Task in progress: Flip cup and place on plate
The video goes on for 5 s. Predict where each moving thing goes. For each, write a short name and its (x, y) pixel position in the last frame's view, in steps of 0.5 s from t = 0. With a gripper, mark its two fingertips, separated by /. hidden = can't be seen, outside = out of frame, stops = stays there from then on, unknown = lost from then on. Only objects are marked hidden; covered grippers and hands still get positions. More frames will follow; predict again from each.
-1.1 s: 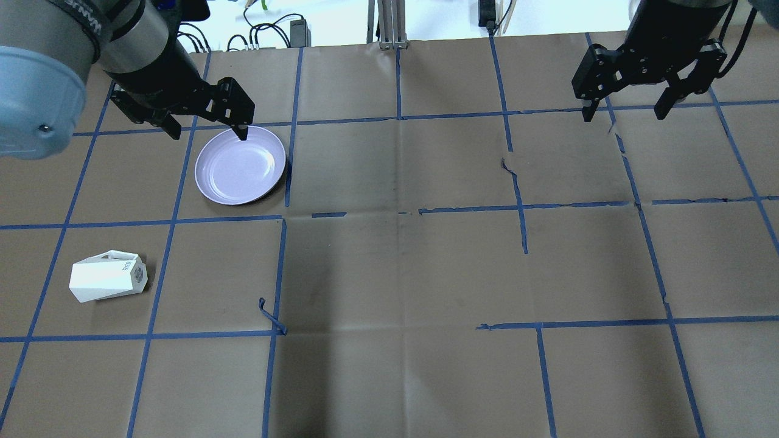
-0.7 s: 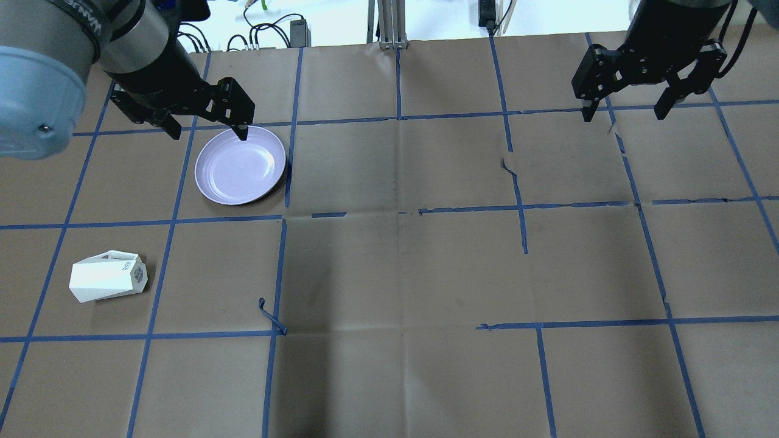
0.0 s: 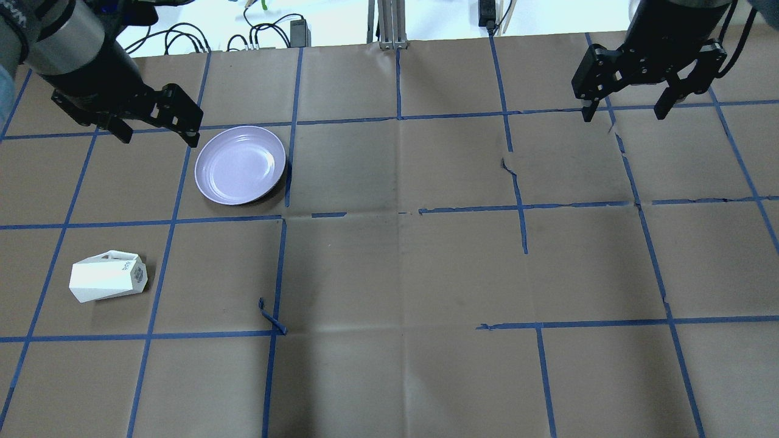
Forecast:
white faceted cup: (108, 276) (108, 276) (108, 276) (108, 276) (108, 276) (108, 276) (108, 276) (108, 275) (108, 271) (106, 261) (99, 234)
robot's left gripper: (130, 139)/(192, 142) (18, 155)/(77, 167) outside outside outside (21, 269)/(28, 264) (58, 275)/(52, 271) (82, 275)/(69, 271) (91, 271)/(83, 269) (79, 254)/(79, 254) (75, 223)/(75, 223)

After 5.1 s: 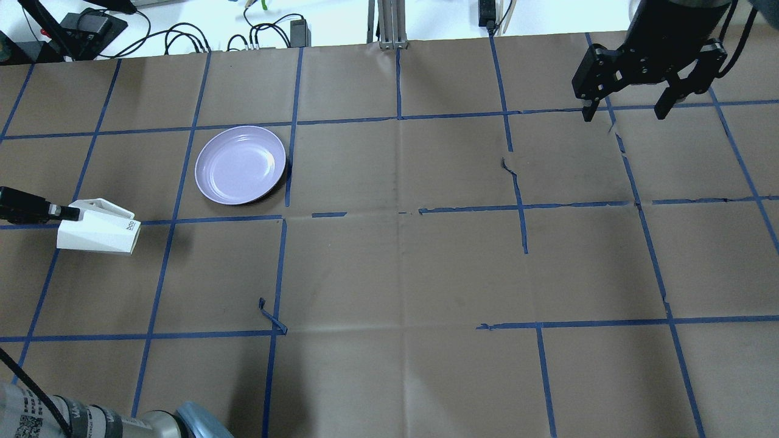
white faceted cup: (97, 229) (136, 191) (185, 163) (218, 154) (228, 163) stops
robot's left gripper: (80, 216)/(80, 215) (130, 178)/(131, 178) (192, 150)/(193, 150) (233, 143)/(234, 144) (239, 153)/(240, 154) (240, 159)/(244, 161) (218, 144)/(248, 157) (201, 138)/(247, 143) (208, 141)/(264, 141) (192, 152)/(254, 152) (182, 140)/(244, 142)

